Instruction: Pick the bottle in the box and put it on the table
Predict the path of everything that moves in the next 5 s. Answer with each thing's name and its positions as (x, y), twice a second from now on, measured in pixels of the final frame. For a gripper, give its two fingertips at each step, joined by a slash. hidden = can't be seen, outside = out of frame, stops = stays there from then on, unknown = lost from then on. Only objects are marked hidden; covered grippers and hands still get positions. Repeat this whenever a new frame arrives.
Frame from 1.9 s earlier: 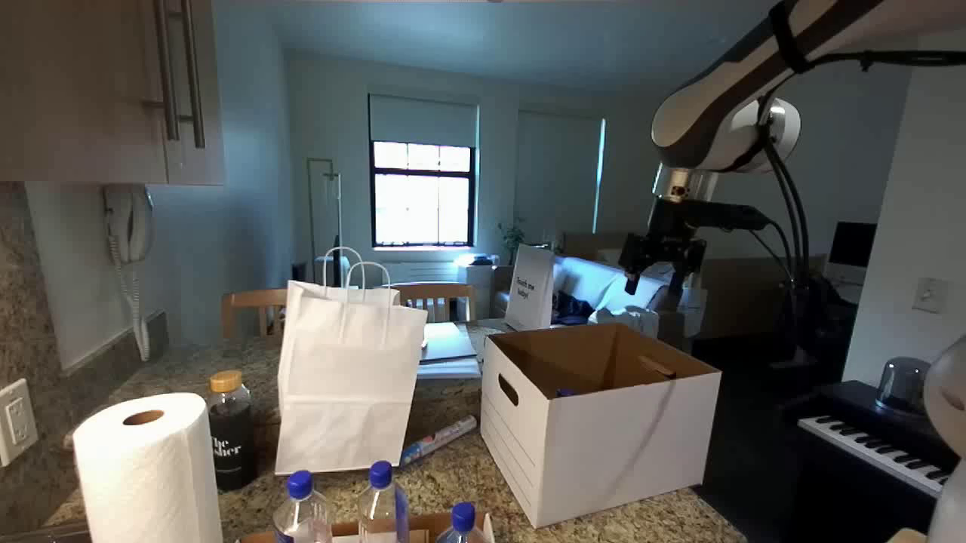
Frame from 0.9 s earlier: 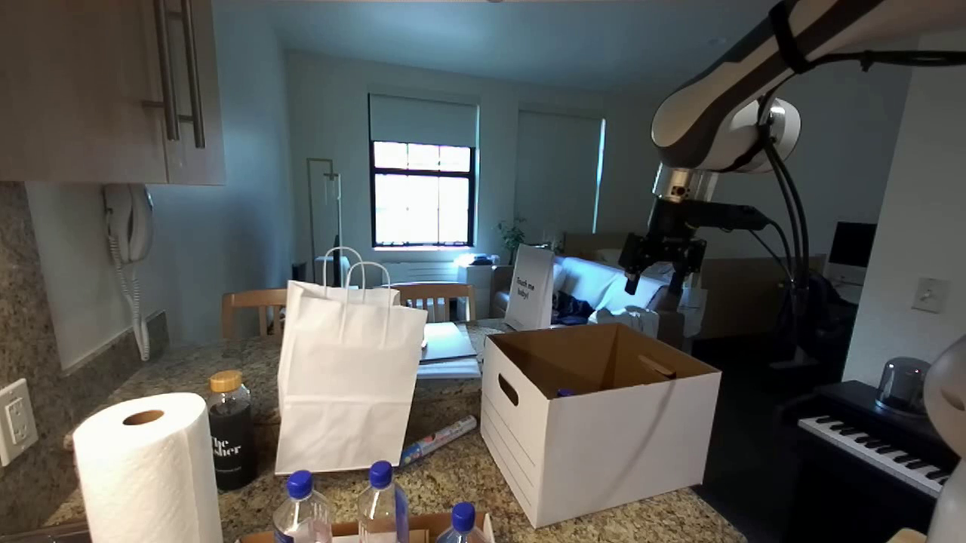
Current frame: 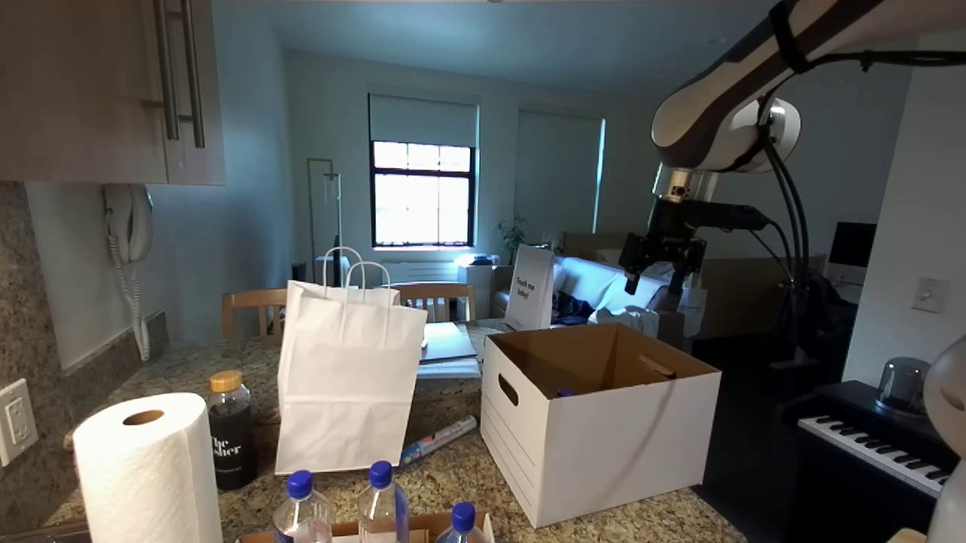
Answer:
gripper: (672, 294)/(632, 294) (672, 294)/(632, 294) (671, 294)/(631, 293) (640, 301)/(599, 298) (630, 338)/(590, 340) (628, 358)/(590, 363) (625, 368)/(588, 375) (599, 367)/(565, 379) (585, 379)/(554, 397) (583, 383)/(552, 401) (581, 389)/(560, 402)

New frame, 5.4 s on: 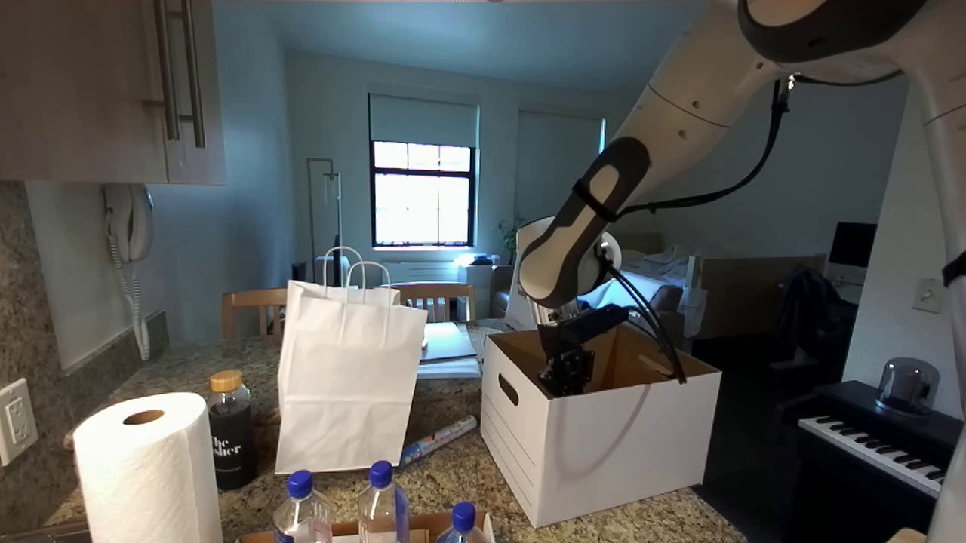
clear water bottle with blue cap: hidden hidden (562, 440) (562, 440) (565, 440) hidden hidden hidden (569, 436) (574, 415) (572, 377)
gripper: (582, 406)/(573, 412) (581, 408)/(575, 412) (587, 399)/(566, 412) (581, 379)/(549, 393) (579, 386)/(562, 393) (588, 389)/(565, 399) (585, 396)/(565, 403) (580, 399)/(567, 404) (586, 396)/(573, 400) (600, 374)/(586, 379) (599, 337)/(584, 339)

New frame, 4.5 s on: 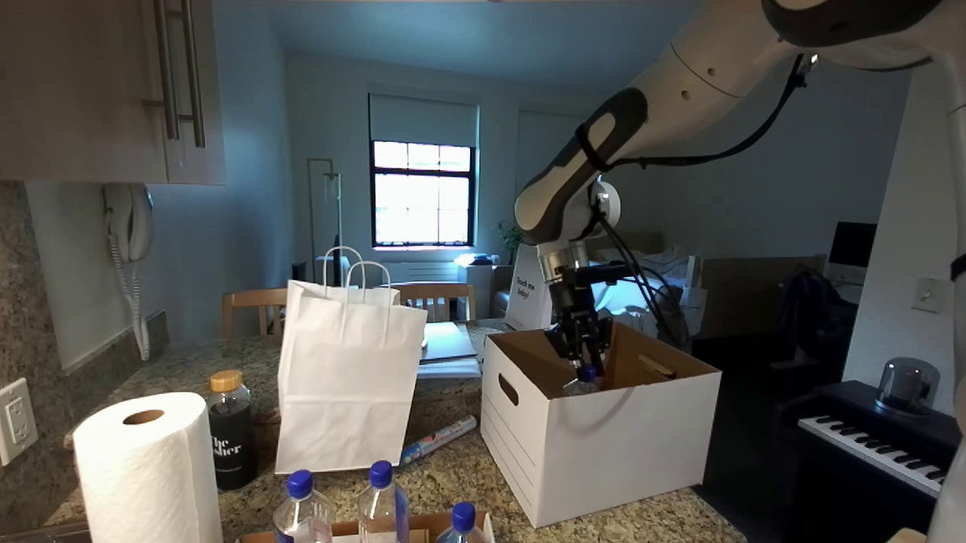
clear water bottle with blue cap: (574, 418) (572, 380) (563, 352) (536, 390) (506, 438) (476, 486) (409, 495) (371, 505) (391, 531) hidden hidden
gripper: (600, 377)/(586, 381) (600, 339)/(585, 342) (599, 311)/(583, 312) (565, 313)/(546, 316) (529, 348)/(506, 356) (518, 426)/(494, 444) (450, 445)/(422, 461) (416, 437)/(386, 442) (423, 481)/(395, 485) outside outside

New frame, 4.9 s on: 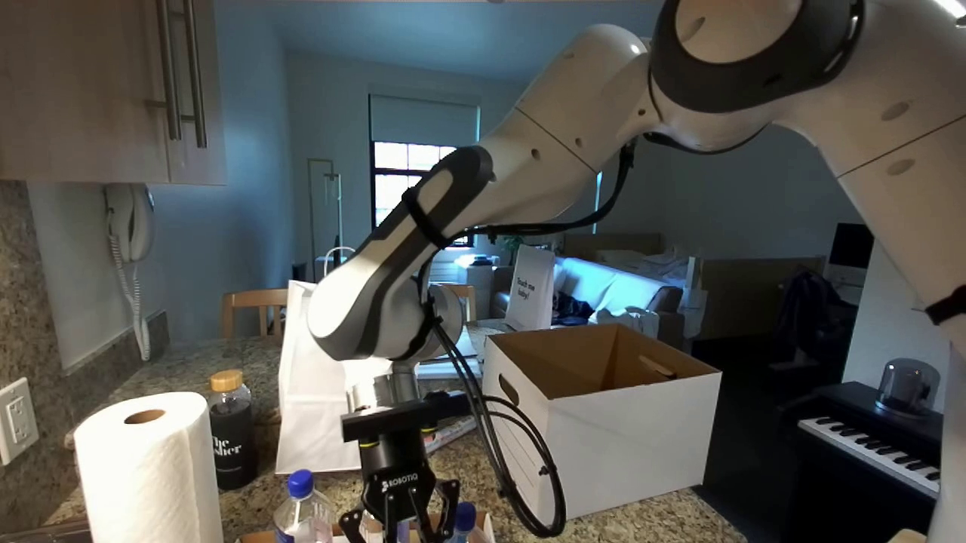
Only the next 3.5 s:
gripper: outside outside (483, 513)/outside (495, 472)/(426, 512) (565, 393)/(510, 428) (623, 325)/(575, 338) (687, 277)/(647, 275) (709, 265)/(672, 260)

